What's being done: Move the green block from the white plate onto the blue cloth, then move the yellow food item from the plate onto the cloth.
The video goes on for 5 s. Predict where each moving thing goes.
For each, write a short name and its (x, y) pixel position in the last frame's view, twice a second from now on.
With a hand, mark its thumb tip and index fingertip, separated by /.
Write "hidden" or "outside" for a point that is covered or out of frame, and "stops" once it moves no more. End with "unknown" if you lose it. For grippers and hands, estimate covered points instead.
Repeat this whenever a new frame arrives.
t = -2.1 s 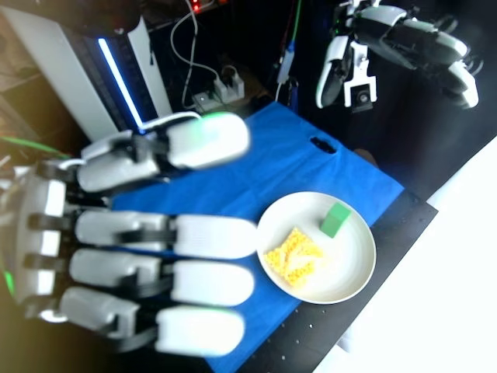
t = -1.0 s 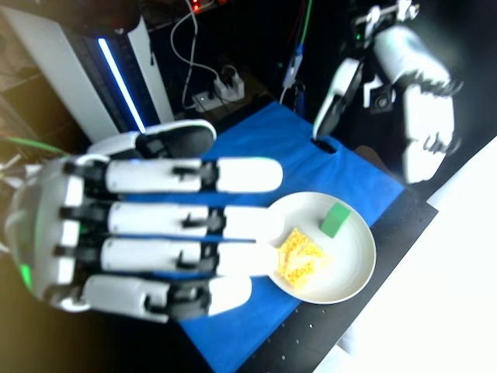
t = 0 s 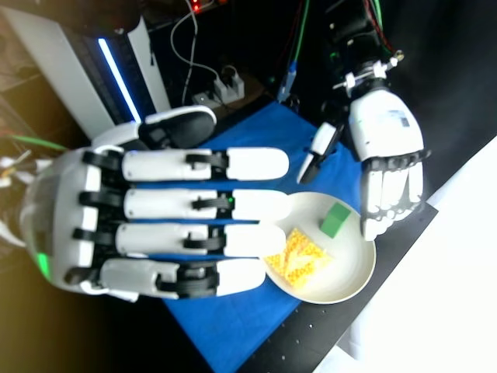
green block: (335, 220) (335, 220) (335, 220) (333, 218) (328, 212) (332, 207) (317, 177) (285, 157) hidden hidden (260, 151)
left robot hand: (213, 119)/(286, 163) (208, 109)/(283, 158) (206, 100)/(284, 149) (207, 98)/(286, 146) (208, 98)/(287, 140) (207, 97)/(286, 146) (211, 96)/(290, 139) (211, 96)/(290, 139) (216, 103)/(293, 138) (219, 107)/(295, 138) (221, 108)/(296, 140)
right robot hand: (301, 181)/(369, 238) (296, 194)/(351, 247) (307, 200)/(354, 248) (316, 204)/(347, 240) (316, 206)/(334, 228) (319, 201)/(337, 225) (304, 173)/(319, 194) (276, 144)/(275, 162) (262, 139)/(262, 156) (253, 137)/(255, 154) (253, 141)/(256, 159)

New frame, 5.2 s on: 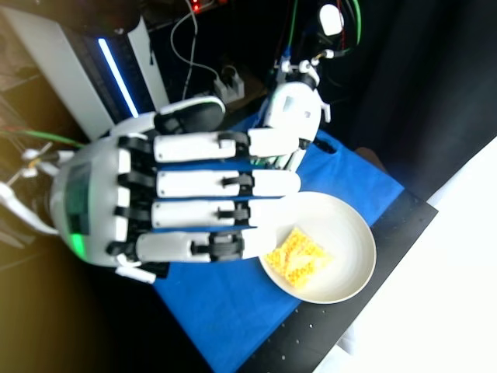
left robot hand: (221, 108)/(296, 141) (223, 112)/(297, 143) (225, 115)/(299, 146) (251, 154)/(328, 188) (284, 201)/(364, 240) (284, 216)/(359, 252) (284, 210)/(360, 247) (280, 226)/(350, 256) (281, 234)/(329, 257) (281, 230)/(321, 252) (277, 201)/(319, 215)
right robot hand: (253, 142)/(256, 161) (250, 131)/(260, 157) (247, 119)/(263, 154) (275, 131)/(314, 172) (311, 149)/(377, 195) (308, 150)/(377, 196) (307, 152)/(373, 198) (307, 152)/(371, 198) (306, 152)/(371, 198) (305, 153)/(369, 200) (312, 156)/(375, 200)

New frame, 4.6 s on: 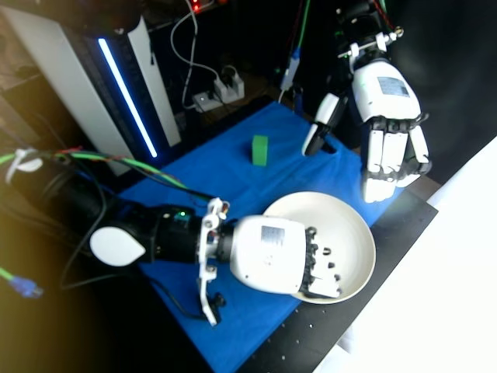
yellow food item: hidden hidden (277, 218) (278, 219) (278, 221) (279, 221) (281, 220) hidden hidden hidden (206, 174)
white plate: (316, 247) (315, 247) (314, 246) (314, 246) (314, 246) (313, 246) (311, 245) (309, 244) stops
left robot hand: (281, 229)/(320, 251) (276, 194)/(318, 206) (272, 167)/(318, 172) (272, 175)/(321, 181) (272, 183)/(325, 190) (271, 197)/(320, 208) (269, 214)/(309, 232) (255, 197)/(294, 212) (242, 179)/(279, 192) (217, 164)/(252, 169) (200, 153)/(236, 147)
right robot hand: (304, 154)/(368, 200) (314, 156)/(376, 200) (321, 158)/(383, 199) (320, 156)/(384, 198) (320, 155)/(385, 197) (317, 155)/(384, 198) (313, 155)/(382, 200) (314, 156)/(380, 200) (315, 157)/(378, 200) stops

